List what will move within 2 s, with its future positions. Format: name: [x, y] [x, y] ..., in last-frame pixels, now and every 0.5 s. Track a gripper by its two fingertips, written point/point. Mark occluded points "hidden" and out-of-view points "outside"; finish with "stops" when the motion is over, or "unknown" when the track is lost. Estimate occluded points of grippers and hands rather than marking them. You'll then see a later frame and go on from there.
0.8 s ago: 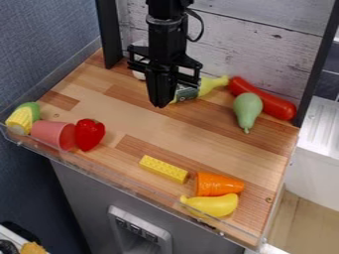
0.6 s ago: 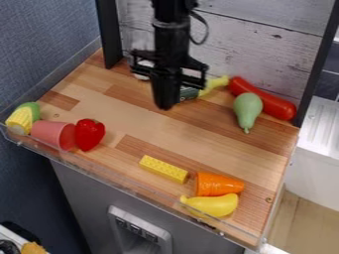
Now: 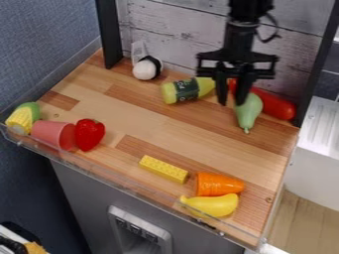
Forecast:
green toy pear: [247, 110] [246, 110] [240, 109] [233, 108] [229, 108]
black robot gripper: [222, 104]/[239, 105] [247, 111]/[288, 115] [250, 121]/[286, 125] [252, 132]/[284, 136] [253, 138]/[283, 142]

